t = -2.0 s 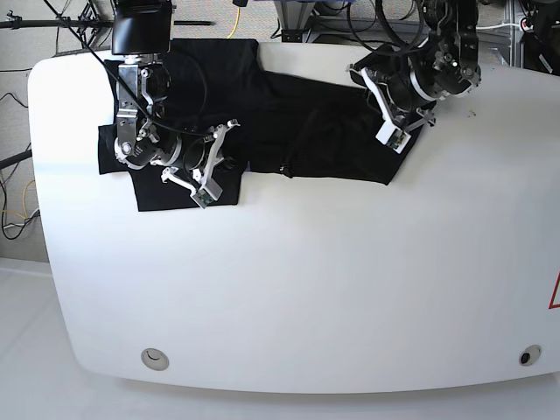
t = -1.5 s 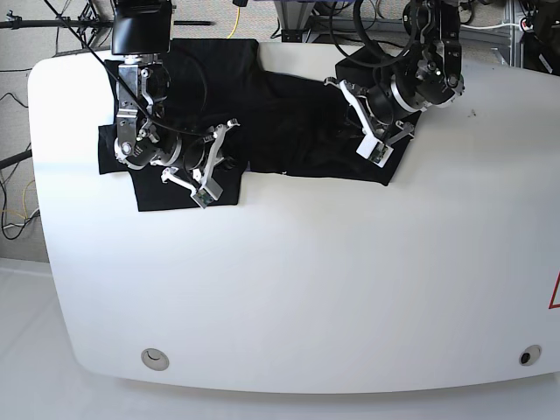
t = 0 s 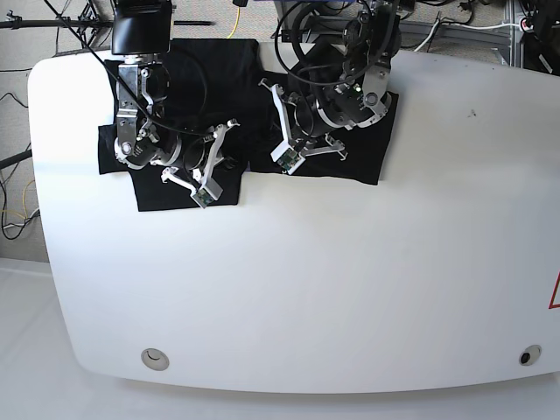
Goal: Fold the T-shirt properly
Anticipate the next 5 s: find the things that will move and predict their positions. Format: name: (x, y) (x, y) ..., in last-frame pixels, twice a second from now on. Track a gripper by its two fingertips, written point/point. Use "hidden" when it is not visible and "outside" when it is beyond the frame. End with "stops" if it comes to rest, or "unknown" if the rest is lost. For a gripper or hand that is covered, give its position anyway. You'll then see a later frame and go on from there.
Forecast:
robot's left gripper: (268, 145)/(267, 144) (264, 144)/(259, 140) (257, 161)/(233, 135) (253, 190)/(225, 162) (253, 188)/(225, 160) (255, 180)/(228, 152) (269, 178)/(236, 145) (271, 174)/(239, 141) (250, 178)/(217, 143) (259, 170)/(228, 133) (289, 170)/(257, 136)

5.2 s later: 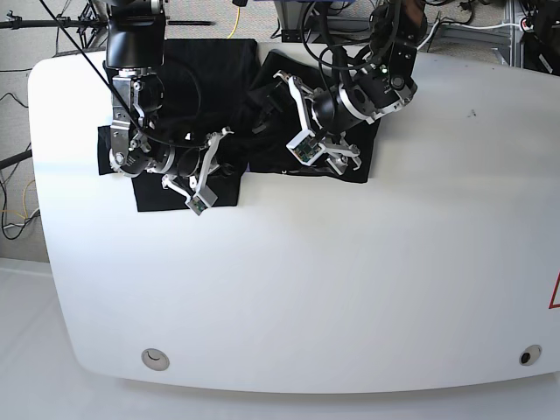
black T-shirt: (230, 123) (230, 123) (230, 123) (229, 123) (222, 124) (223, 124) (226, 126) (229, 128) (251, 143) stops
robot's left gripper: (289, 173)/(257, 138) (314, 206)/(278, 175) (327, 197)/(291, 168) (334, 169)/(301, 140) (344, 160)/(312, 131) (347, 155)/(327, 136) (333, 153)/(330, 150) (340, 155)/(337, 153) (361, 161)/(358, 159) stops
robot's right gripper: (233, 166)/(231, 167) (240, 166)/(238, 167) (237, 169)/(235, 170) (234, 174)/(231, 175) (211, 184)/(209, 186) (192, 216)/(190, 218) (163, 212)/(160, 213) (122, 184)/(116, 186) (124, 163)/(92, 170) (127, 142)/(95, 147) (135, 145)/(106, 147)

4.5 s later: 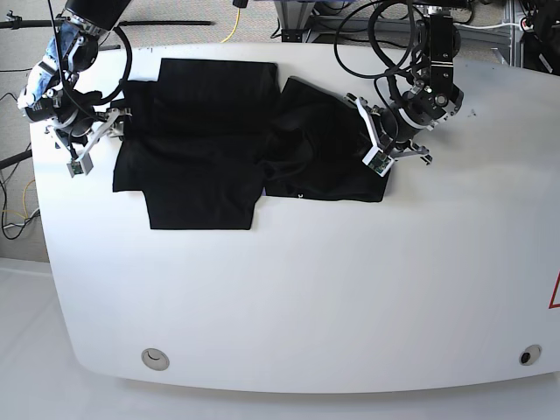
black T-shirt: (252, 143) (252, 147) (252, 149) (252, 149) (252, 149) (252, 149) (252, 148) (252, 146) (247, 154) (247, 158) (248, 160)
robot's left gripper: (362, 161)/(359, 159) (362, 161)/(359, 159) (362, 161)/(359, 159) (362, 161)/(359, 159) (362, 161)/(359, 159) (362, 161)/(359, 159) (362, 161)/(359, 159) (362, 160)/(359, 159) (357, 160)/(354, 158) (346, 159)/(343, 157) (334, 163)/(331, 161)
robot's right gripper: (127, 142)/(95, 147) (135, 145)/(106, 147) (124, 154)/(94, 155) (103, 181)/(73, 180) (138, 168)/(114, 164) (145, 168)/(124, 164) (162, 165)/(141, 162) (155, 156)/(152, 156) (142, 175)/(139, 176) (148, 199)/(144, 200) (195, 203)/(191, 206)

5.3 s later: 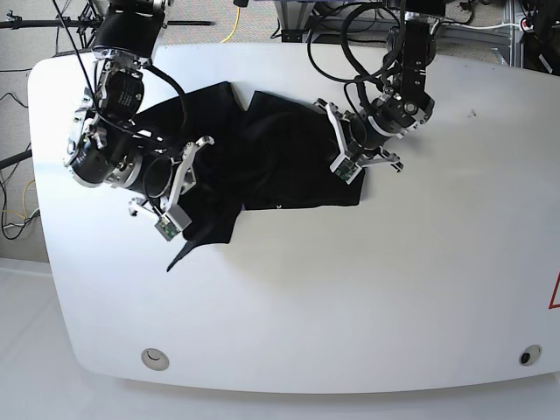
black T-shirt: (248, 160) (258, 166) (263, 162) (268, 158) stops
robot's left gripper: (328, 166)/(326, 164) (320, 169)/(317, 167) (303, 166)/(301, 163) (301, 165)/(298, 162) (301, 165)/(299, 163) (301, 171)/(299, 169) (304, 187)/(301, 185) (298, 189)/(296, 187) (312, 201)/(283, 175) (313, 201)/(283, 176) (342, 230)/(308, 206)
robot's right gripper: (214, 198)/(210, 201) (245, 202)/(242, 206) (282, 190)/(279, 195) (292, 166)/(289, 171) (290, 156)/(287, 160) (289, 150)/(286, 154) (293, 152)/(290, 156) (292, 152)/(289, 156) (290, 148)/(287, 152) stops

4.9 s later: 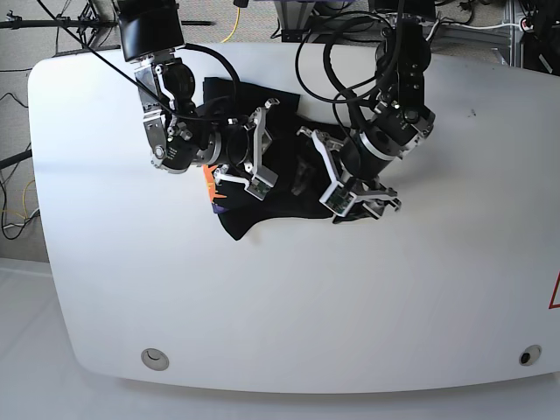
robot's left gripper: (331, 225)/(298, 200) (391, 241)/(355, 223) (413, 230)/(377, 215) (411, 220)/(376, 205) (411, 220)/(376, 205) (412, 214)/(377, 200) stops
robot's right gripper: (289, 148)/(286, 152) (290, 151)/(287, 155) (292, 159)/(289, 163) (299, 167)/(295, 173) (321, 154)/(301, 186) (344, 143)/(327, 177) (353, 169)/(336, 205) (253, 218)/(229, 248) (235, 176)/(211, 203) (245, 165)/(221, 193) (249, 151)/(225, 179)

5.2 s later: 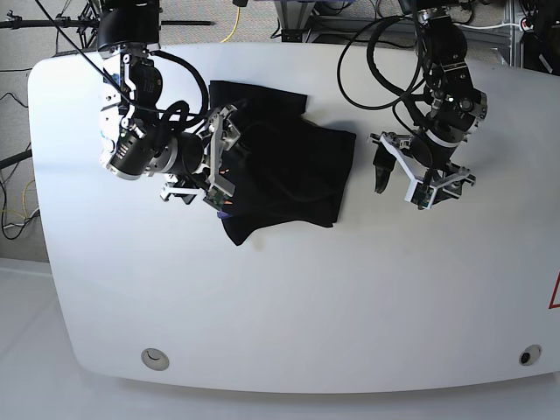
robot's right gripper: (249, 153)/(225, 181) (273, 132)/(250, 160) (293, 119)/(274, 149) (305, 111)/(286, 142) (288, 128)/(268, 159) (267, 122)/(246, 151) (279, 110)/(258, 141) (295, 101)/(279, 129) (289, 120)/(288, 122) (309, 126)/(308, 129) (304, 165)/(302, 168)

